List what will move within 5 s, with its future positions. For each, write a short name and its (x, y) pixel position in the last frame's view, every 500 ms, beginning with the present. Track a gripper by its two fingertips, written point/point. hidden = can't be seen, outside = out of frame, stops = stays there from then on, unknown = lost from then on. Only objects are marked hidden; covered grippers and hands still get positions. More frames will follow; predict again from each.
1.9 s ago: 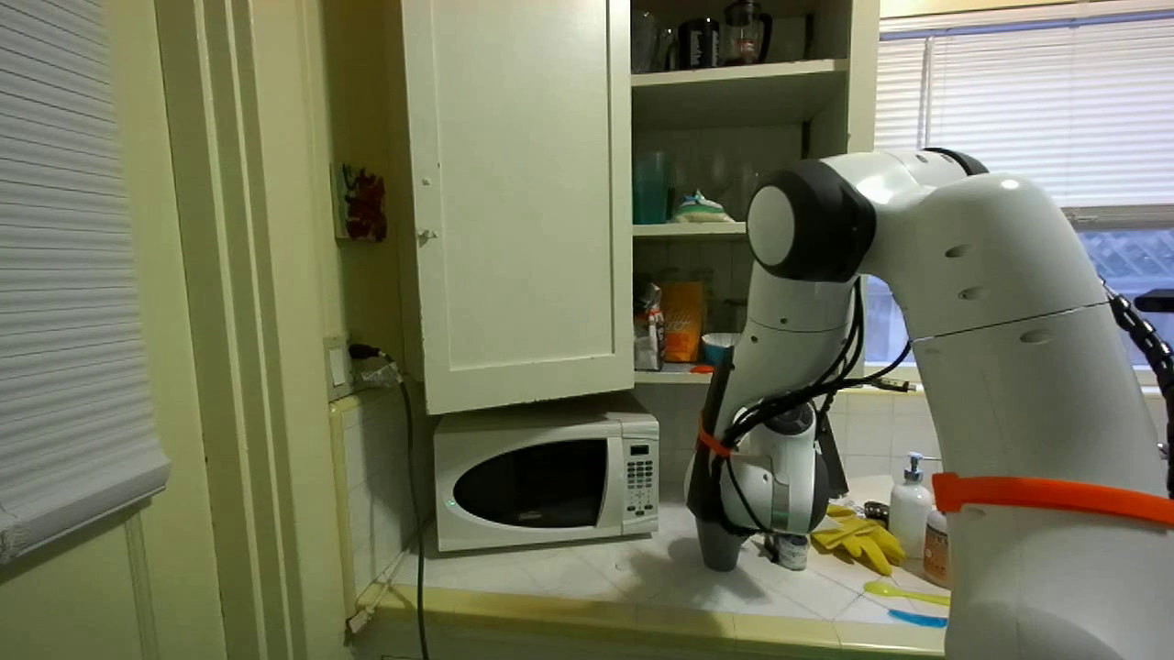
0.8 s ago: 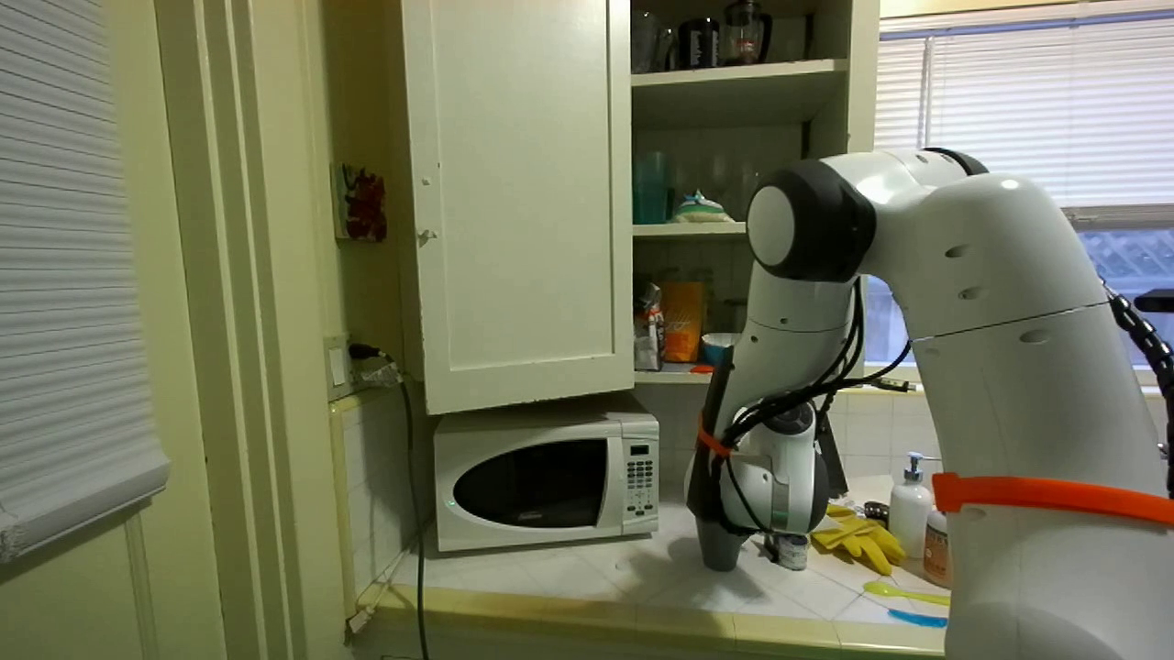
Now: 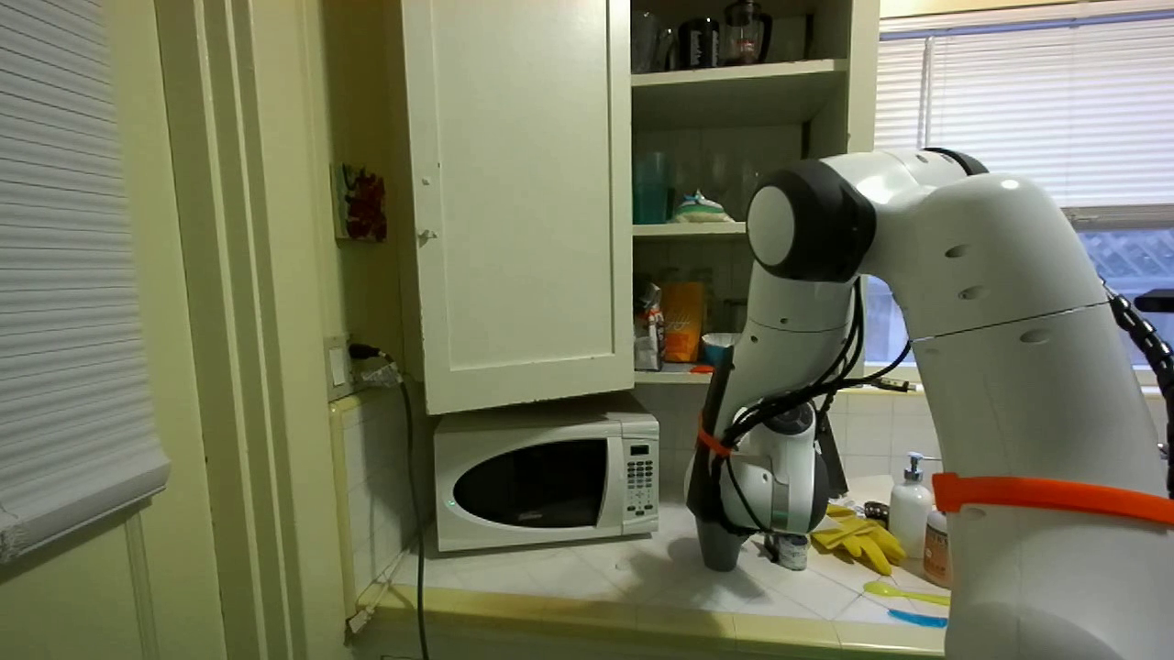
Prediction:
gripper: (761, 483)/(763, 495) (761, 483)/(763, 495) (752, 484)/(755, 496) (743, 485)/(746, 497) (750, 486)/(755, 497) (741, 496)/(748, 507) (736, 498)/(745, 510) (719, 478)/(747, 510) (719, 453)/(747, 493) (736, 438)/(756, 482) (734, 416)/(750, 462)

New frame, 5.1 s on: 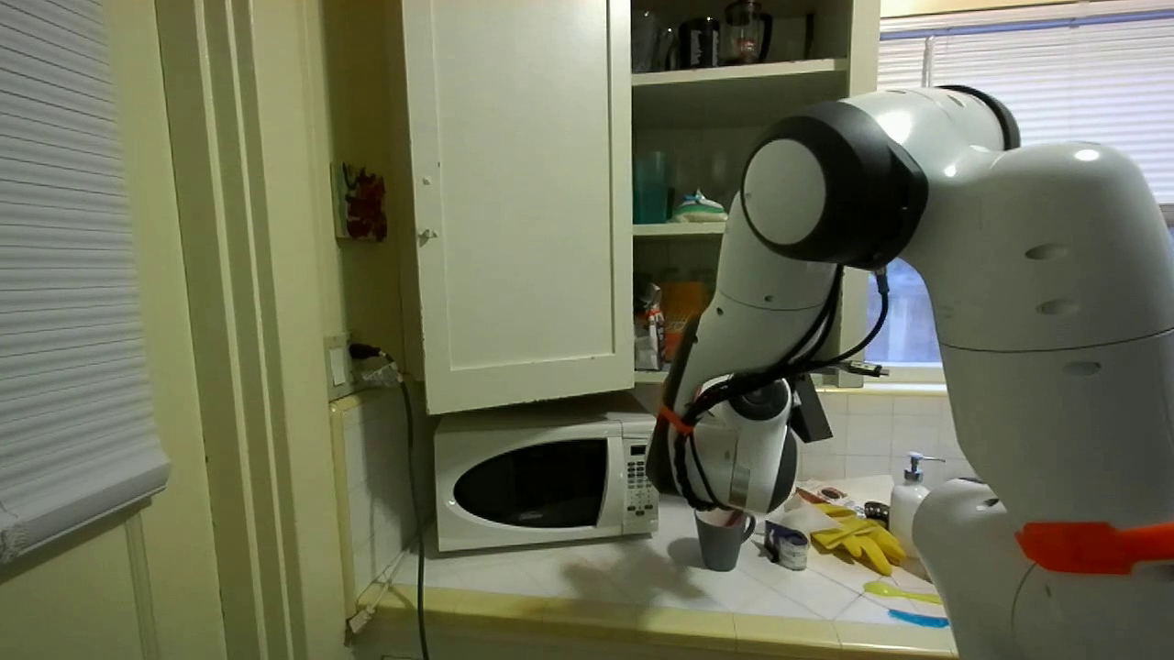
gripper: (738, 407)/(753, 453) (756, 392)/(766, 438) (756, 389)/(765, 435) (763, 379)/(766, 425) (760, 368)/(756, 414) (763, 362)/(755, 407) (760, 362)/(749, 405) (760, 370)/(747, 410) (756, 362)/(745, 403) stops

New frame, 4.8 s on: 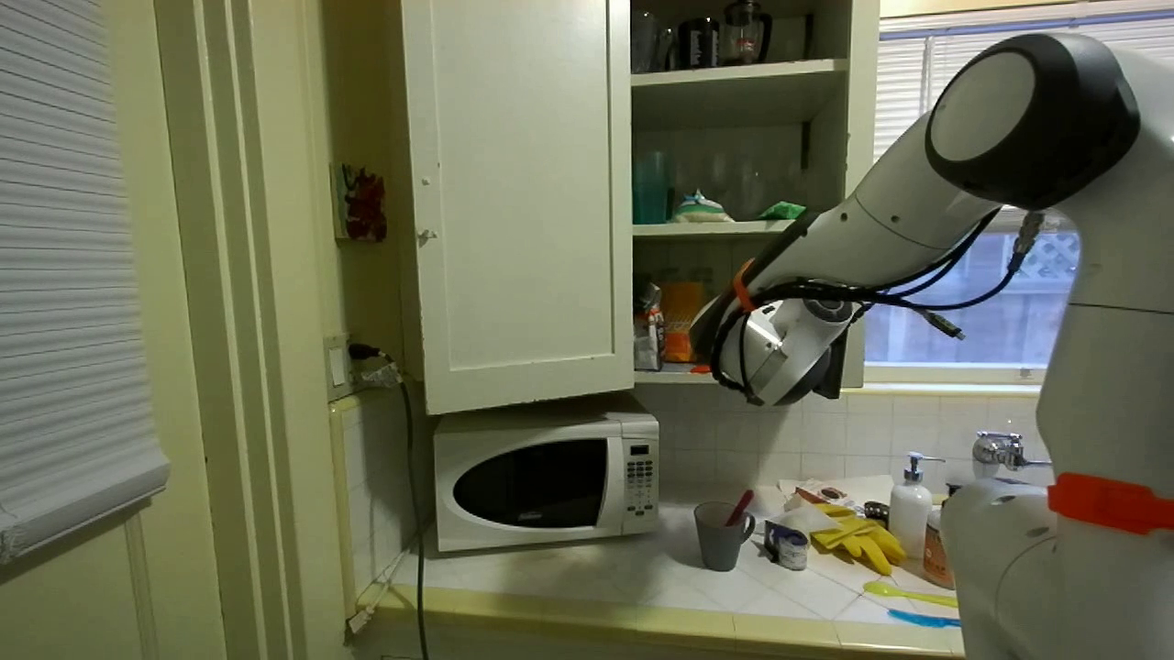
gripper: (756, 360)/(749, 397) (754, 355)/(747, 394) (747, 359)/(745, 387) (747, 353)/(745, 392) (742, 365)/(741, 388) (741, 368)/(740, 381) (741, 369)/(740, 377) (741, 369)/(741, 374) (741, 370)/(741, 375) (740, 376)/(740, 380) (740, 390)/(741, 394)

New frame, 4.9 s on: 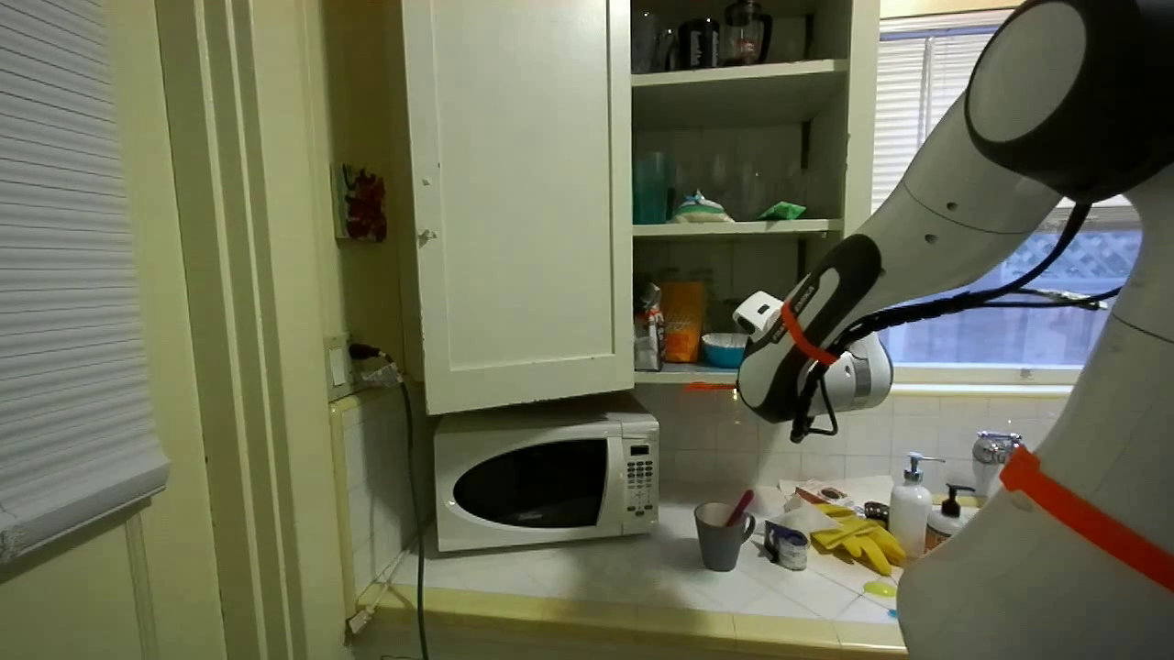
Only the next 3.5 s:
orange plastic spoon: (725, 387) (742, 405) (759, 422) (773, 439) (777, 451) (775, 466) (770, 475) (765, 484)
gripper: (739, 386)/(740, 390) (746, 404)/(747, 409) (765, 422)/(767, 427) (788, 429)/(791, 434) (787, 442)/(790, 446) (786, 458)/(789, 461) (781, 466)/(785, 470) (777, 475)/(781, 479)

